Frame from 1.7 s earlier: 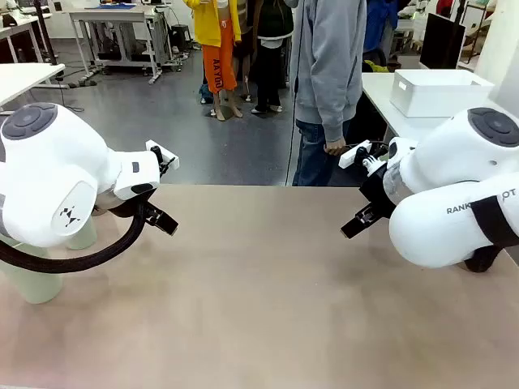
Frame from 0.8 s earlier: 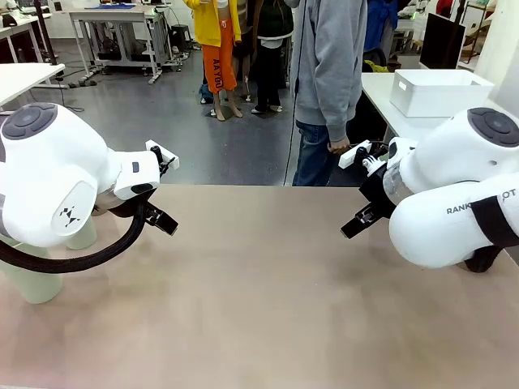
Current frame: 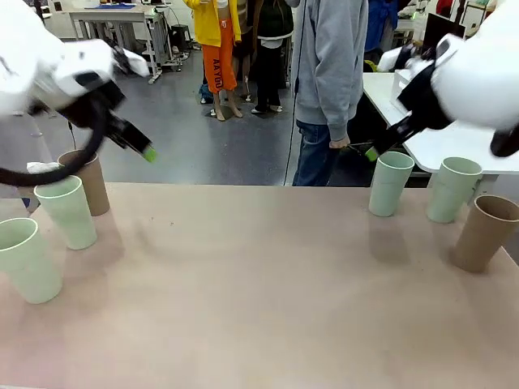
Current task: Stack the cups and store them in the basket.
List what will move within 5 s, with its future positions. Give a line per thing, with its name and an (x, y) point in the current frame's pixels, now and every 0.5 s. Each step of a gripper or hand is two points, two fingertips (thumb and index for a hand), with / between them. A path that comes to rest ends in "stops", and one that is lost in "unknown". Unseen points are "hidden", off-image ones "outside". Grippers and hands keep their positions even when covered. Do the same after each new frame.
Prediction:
hand on the left: outside outside outside outside outside outside outside (306, 148)/(300, 146) (268, 167)/(262, 165) (226, 175)/(221, 172) (213, 176)/(208, 174)
hand on the right: (330, 147)/(336, 145) (330, 147)/(335, 145) (329, 147)/(335, 145) (330, 147)/(335, 145) (330, 146)/(336, 145) (331, 146)/(337, 144) (327, 143)/(333, 143) (334, 132)/(338, 130) (327, 147)/(329, 143) (308, 163)/(313, 160) (300, 170)/(305, 167)
robot's left gripper: (150, 157)/(127, 144) (52, 121)/(43, 108) outside outside outside/(1, 130) stops
robot's right gripper: (399, 141)/(372, 155) (484, 109)/(468, 122) outside outside stops

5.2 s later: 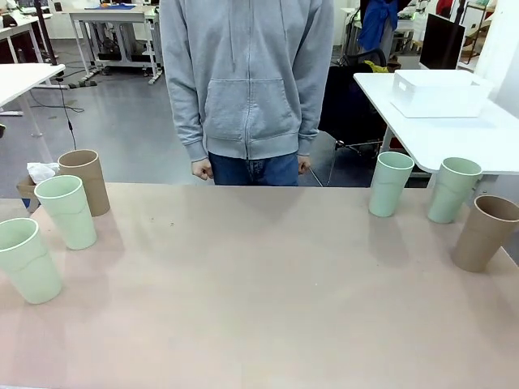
hand on the left: (211, 177)/(205, 174) (208, 183)/(203, 180) (211, 183)/(205, 180) (222, 177)/(217, 174) stops
robot's left gripper: outside/(3, 132) outside/(3, 132) outside/(3, 132) outside/(3, 132) outside outside outside outside outside outside outside

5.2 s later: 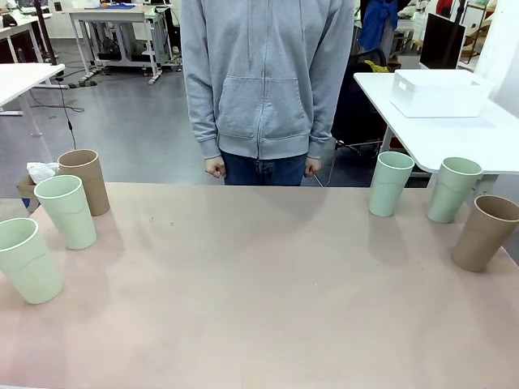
robot's left gripper: outside outside outside outside outside outside outside outside outside/(10, 250) outside/(14, 252) outside/(20, 245)
robot's right gripper: outside (511, 216)/outside (507, 217)/outside (508, 217)/outside (507, 217)/outside (498, 214)/(511, 239) (498, 220)/(511, 244) (499, 221)/(512, 246) (500, 224)/(513, 248) (498, 225)/(511, 250) (493, 224)/(506, 249)

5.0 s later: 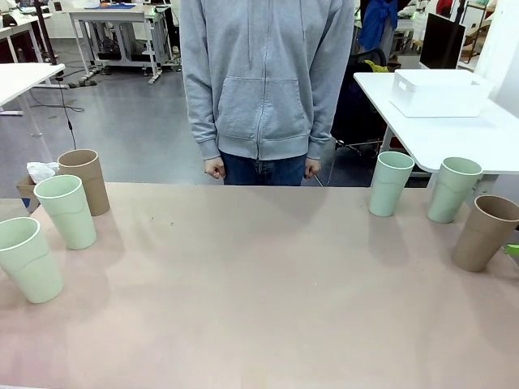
light green cup: (28, 259) (28, 259) (28, 259) (29, 260) (31, 261) (36, 263) (38, 263) stops
robot's left gripper: outside/(20, 245) outside/(24, 244) (7, 280)/(31, 250) (10, 280)/(34, 250) (17, 279)/(41, 249) (27, 280)/(51, 249) (32, 280)/(56, 249) (33, 279)/(57, 249) (37, 279)/(60, 248) (43, 282)/(65, 251) (53, 277)/(68, 255)
robot's right gripper: (493, 224)/(506, 249) (492, 226)/(505, 250) (487, 225)/(501, 249) (481, 226)/(496, 249) (472, 227)/(488, 251) (463, 228)/(478, 251) (455, 227)/(469, 250) (455, 226)/(469, 249) (455, 226)/(469, 249) (455, 227)/(469, 250) (452, 230)/(460, 245)

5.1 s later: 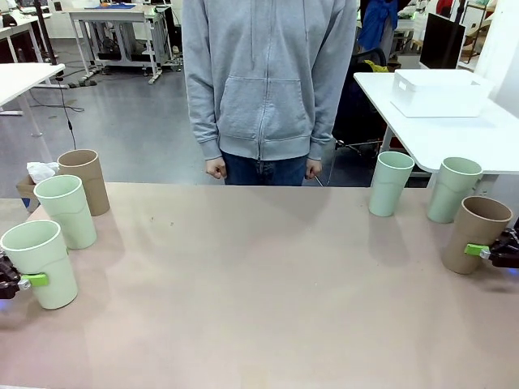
light green cup: (41, 263) (41, 263) (41, 258) (47, 235) (55, 208) (60, 192) (61, 193) (73, 202) (85, 210) (96, 219) (110, 217)
brown cup: (476, 234) (476, 234) (477, 232) (462, 215) (443, 193) (433, 182) (435, 184) (426, 195) (416, 206) (406, 216) (411, 210)
robot's left gripper: (54, 277)/(67, 256) (47, 279)/(65, 253) (47, 278)/(66, 252) (41, 227)/(60, 200) (52, 214)/(75, 185) (71, 212)/(94, 183) (71, 212)/(93, 184) (93, 229)/(115, 200) (103, 241)/(124, 212) (106, 238)/(126, 209) (117, 235)/(137, 208)
robot's right gripper: (452, 231)/(459, 244) (453, 228)/(464, 248) (453, 228)/(464, 248) (455, 208)/(463, 229) (429, 179)/(432, 197) (405, 187)/(415, 205) (411, 180)/(416, 197) (391, 196)/(398, 216) (379, 213)/(386, 235) (382, 210)/(389, 232) (387, 203)/(394, 225)

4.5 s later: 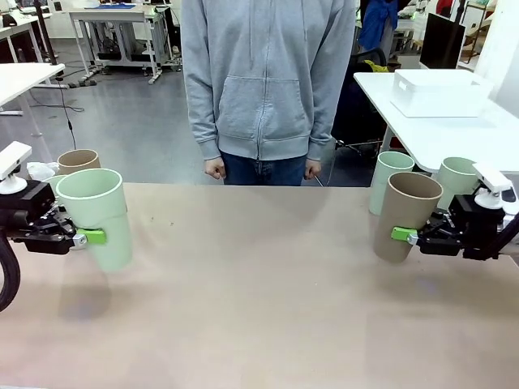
light green cup: (96, 219) (110, 217) (116, 217) (119, 217) stops
brown cup: (84, 182) (84, 182) (84, 182) (84, 182) (84, 182) (84, 182) (84, 182) (84, 182) (84, 182) (84, 182) (81, 114)
light green cup: (453, 190) (453, 190) (453, 190) (453, 190) (453, 190) (453, 190) (453, 190) (453, 190) (453, 190) (453, 190) (483, 99)
hand on the left: (225, 177)/(219, 173) (225, 177)/(220, 173) (226, 177)/(220, 173) (226, 177)/(221, 173) (227, 177)/(221, 173) (224, 177)/(218, 175) (220, 177)/(213, 176) (158, 159)/(120, 151) (107, 150)/(45, 134) (105, 163)/(53, 148) (99, 96)/(44, 81)
hand on the right: (305, 177)/(310, 174) (306, 177)/(310, 174) (306, 178)/(311, 174) (307, 178)/(312, 175) (307, 178)/(312, 175) (307, 179)/(312, 176) (307, 180)/(312, 177) (372, 163)/(409, 155) (425, 153)/(490, 146) (433, 166)/(489, 157) (462, 83)/(510, 59)
robot's left gripper: (106, 238)/(126, 209) (117, 235)/(137, 208) (131, 234)/(150, 208) stops

